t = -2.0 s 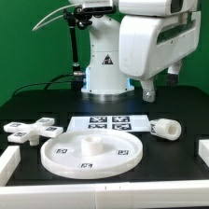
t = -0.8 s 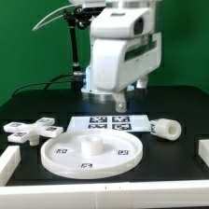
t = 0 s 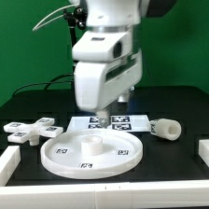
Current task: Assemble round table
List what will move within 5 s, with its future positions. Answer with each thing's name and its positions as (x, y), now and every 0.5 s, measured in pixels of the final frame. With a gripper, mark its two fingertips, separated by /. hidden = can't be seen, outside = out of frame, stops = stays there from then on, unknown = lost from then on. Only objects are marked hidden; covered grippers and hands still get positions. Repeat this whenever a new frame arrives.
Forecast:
white round tabletop: (92, 153) (92, 153) (92, 153) (92, 153) (91, 153) (101, 156) (126, 162) (140, 164) (151, 165) stops
gripper: (104, 126)/(118, 114) (80, 143)/(94, 128) (84, 154)/(98, 137) (84, 155)/(97, 140) (86, 152)/(95, 142) (93, 154)/(101, 143) (122, 162)/(128, 150) (136, 165)/(141, 154) (147, 166)/(153, 154) (146, 170)/(154, 151) (138, 150)/(150, 135)

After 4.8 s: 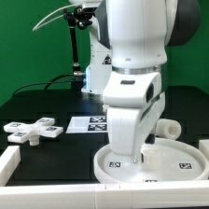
gripper: (139, 164)/(149, 146) (144, 131)/(161, 121) (159, 125)/(178, 116) (161, 121)/(183, 113) (166, 118)/(187, 108) (159, 115)/(183, 107) (153, 120)/(179, 115) (153, 122)/(179, 118) (155, 130)/(181, 124) (155, 136)/(179, 130) (160, 134)/(176, 130)

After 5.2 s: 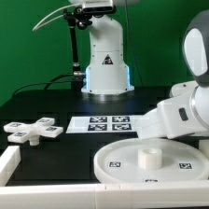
white cylindrical table leg: hidden hidden (161, 115) (157, 111) (155, 107) (156, 105) (160, 108) (159, 117) (153, 123) (154, 124) (156, 125)
gripper: (161, 130)/(177, 126) (159, 117)/(175, 110) (155, 119)/(173, 113) (150, 115)/(169, 110) (147, 89)/(168, 85) (150, 96)/(171, 93) (151, 98)/(172, 95) (151, 105)/(172, 102) (142, 113)/(164, 110) (142, 113)/(164, 110) (148, 114)/(168, 111)

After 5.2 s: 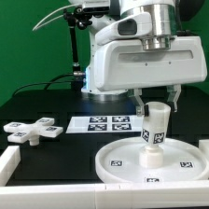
white cylindrical table leg: (156, 126) (155, 130) (155, 130) (155, 130) (155, 130) (155, 130) (155, 130) (155, 130) (154, 130) (152, 130) (152, 130)
gripper: (147, 116)/(167, 113) (147, 120)/(167, 117) (146, 120)/(169, 117) (139, 118)/(172, 114) (137, 114)/(169, 110) (137, 118)/(168, 111) (141, 122)/(171, 111) (139, 125)/(169, 112) (141, 126)/(165, 116) (144, 125)/(163, 117) (140, 122)/(164, 119)

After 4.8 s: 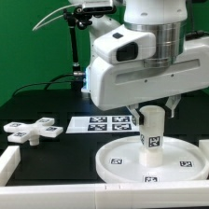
white cylindrical table leg: (152, 130) (151, 129) (151, 130) (152, 130) (153, 131) (152, 132) (148, 132) stops
gripper: (142, 123)/(164, 118) (139, 119)/(163, 120) (140, 118)/(162, 122) (139, 118)/(155, 123) (148, 117)/(159, 123) (154, 117)/(152, 126) (157, 116)/(152, 128) (153, 116)/(160, 127) (141, 119)/(166, 124) (136, 122)/(170, 121) (132, 125)/(170, 119)

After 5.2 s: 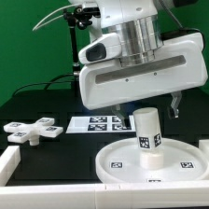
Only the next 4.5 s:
gripper: (131, 127)/(169, 118) (132, 129)/(166, 118) (133, 130)/(161, 118) (135, 131)/(162, 119) (139, 129)/(157, 121) (137, 128)/(159, 122) (136, 128)/(160, 124) (136, 126)/(158, 126) (139, 124)/(155, 127) (143, 123)/(154, 128)

